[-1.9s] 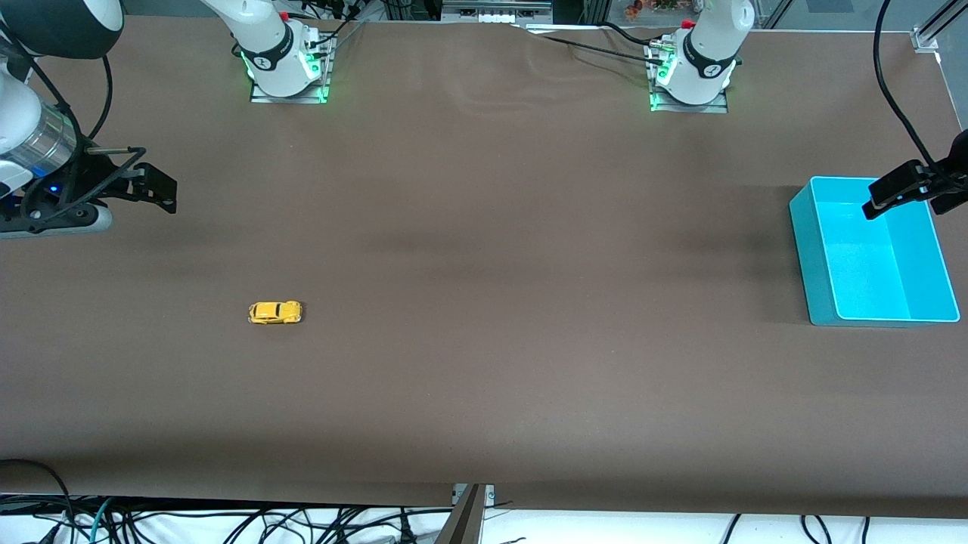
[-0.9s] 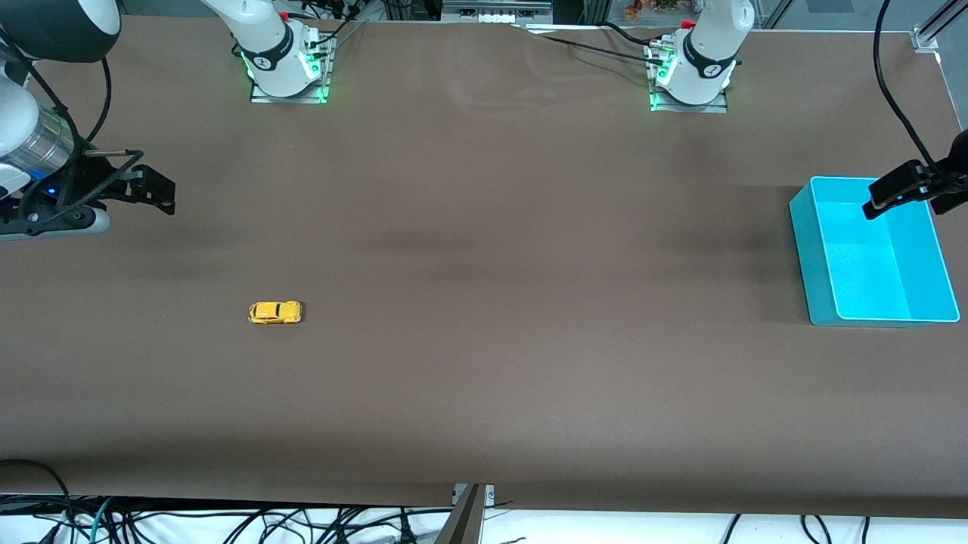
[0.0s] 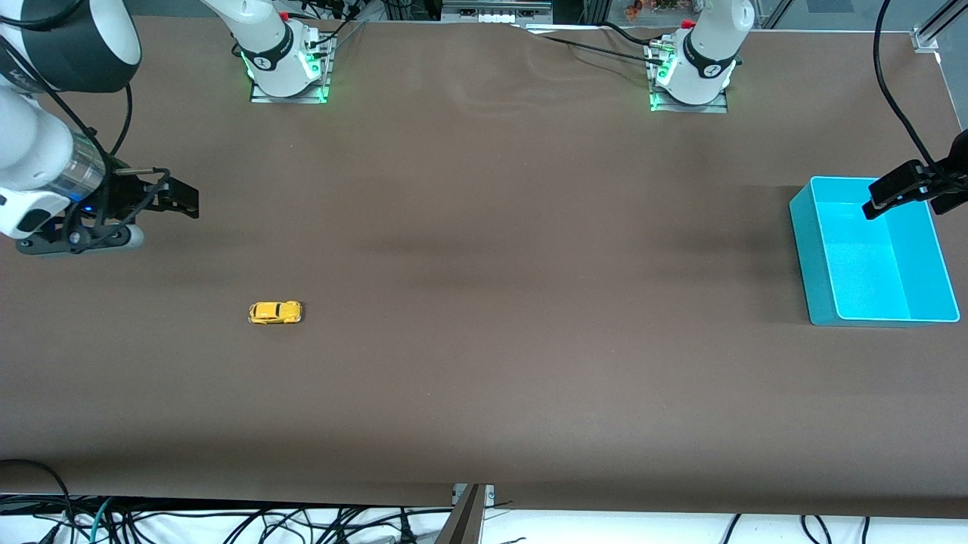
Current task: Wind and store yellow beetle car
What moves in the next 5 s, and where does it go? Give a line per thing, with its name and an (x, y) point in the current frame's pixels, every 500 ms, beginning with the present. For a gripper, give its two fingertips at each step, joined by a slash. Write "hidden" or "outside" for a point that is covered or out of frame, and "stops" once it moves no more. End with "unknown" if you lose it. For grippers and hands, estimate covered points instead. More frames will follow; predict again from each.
robot's right gripper: (135, 218)/(192, 212) (154, 229)/(207, 211) (178, 266)/(213, 227) (213, 301)/(231, 257) (249, 323)/(259, 282) (267, 332)/(271, 293) (270, 331)/(271, 295) (272, 323)/(272, 301) (271, 321)/(272, 303) (271, 322)/(271, 304) (253, 324)/(254, 306)

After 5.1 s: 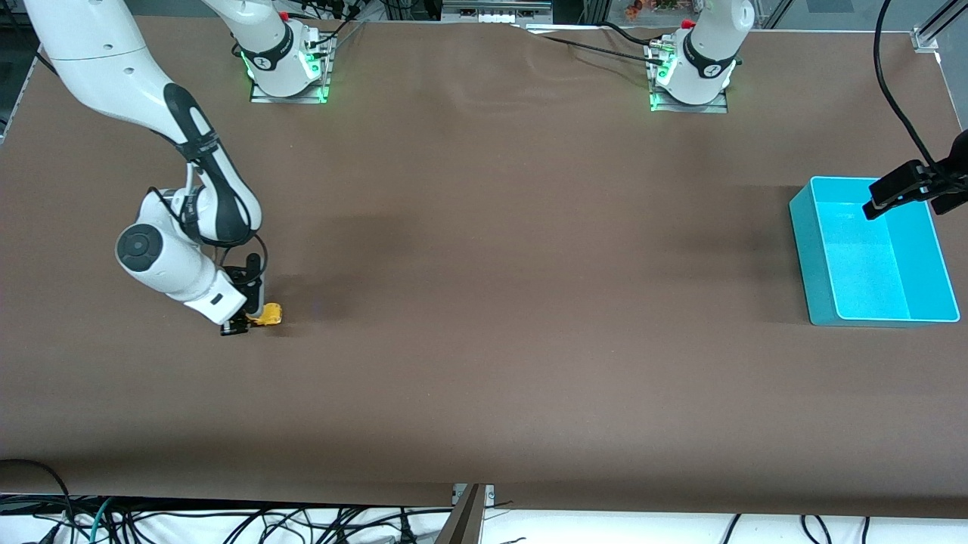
yellow beetle toy car: (256, 314) (233, 317) (249, 315) (265, 313) (389, 299) (540, 282) (644, 269) (693, 262) (702, 261) stops
robot's left gripper: (868, 213)/(931, 207) (868, 213)/(931, 208) (868, 213)/(931, 208) (868, 213)/(931, 208) (868, 213)/(931, 208) (868, 213)/(931, 208) (868, 213)/(931, 208) (867, 213)/(931, 208) (875, 213)/(938, 207) (880, 219)/(939, 209) (814, 246)/(861, 235)
robot's right gripper: (250, 324)/(251, 306) (226, 326)/(227, 308) (211, 327)/(212, 309) (216, 336)/(218, 305) (206, 348)/(209, 309) (182, 352)/(196, 309) (157, 328)/(187, 284) (146, 294)/(191, 261) (148, 279)/(198, 252) (77, 256)/(142, 231) (82, 234)/(145, 224)

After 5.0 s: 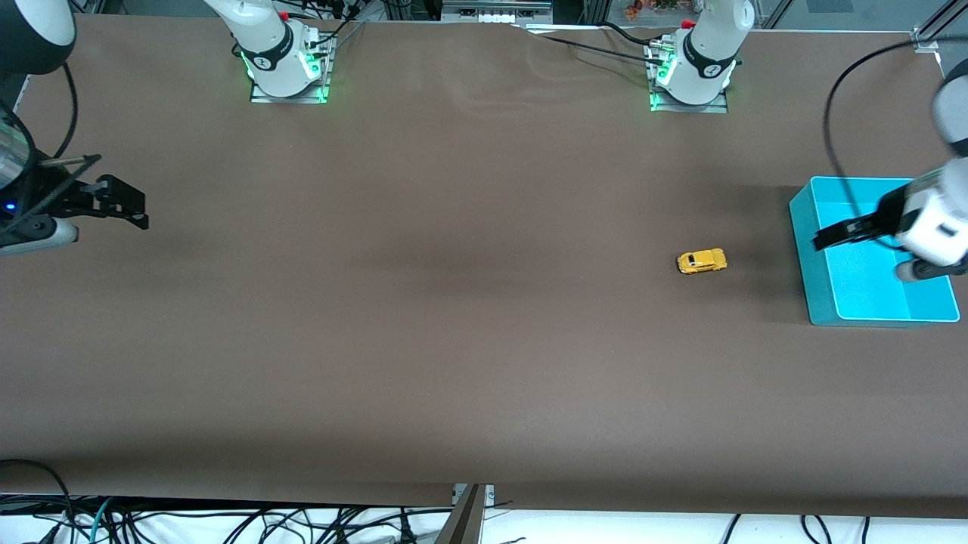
yellow beetle toy car: (702, 261) (702, 261) (702, 261) (702, 261) (702, 261) (702, 262) (716, 268) (774, 270) (867, 254) (886, 233) (873, 231)
robot's left gripper: (817, 244)/(865, 234) (774, 264)/(809, 240) (734, 292)/(749, 256) (701, 289)/(704, 251) (699, 278)/(701, 241) (698, 274)/(699, 249) (703, 274)/(702, 256) (776, 281)/(770, 261) (873, 266)/(866, 244) (886, 245)/(880, 225) (875, 242)/(869, 223)

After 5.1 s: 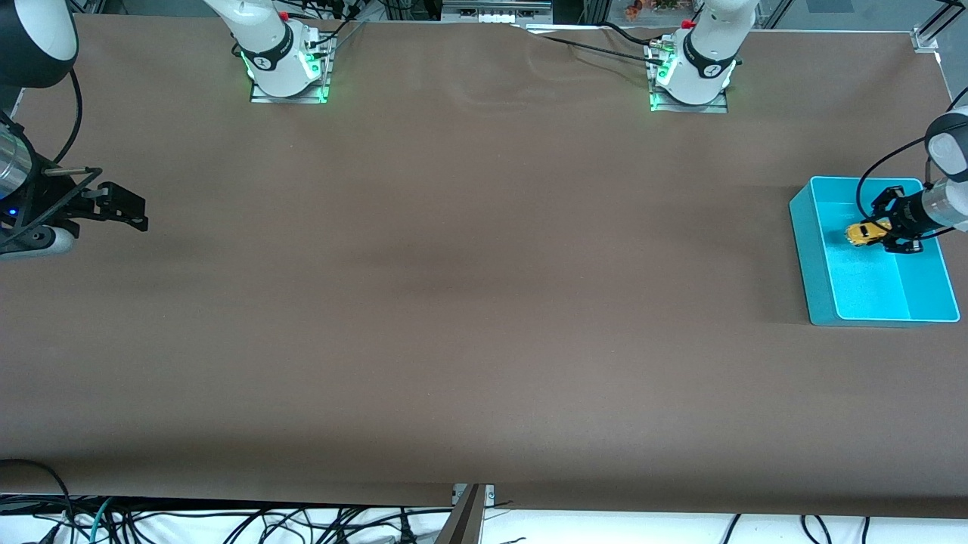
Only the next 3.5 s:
yellow beetle toy car: (870, 231) (847, 230) stops
robot's left gripper: (872, 242)/(865, 224) (842, 241)/(837, 223) (846, 234)/(841, 216) (857, 240)/(850, 213) (913, 238)/(908, 194) (927, 281)/(924, 229) (895, 268)/(914, 220) (904, 236)/(960, 211)

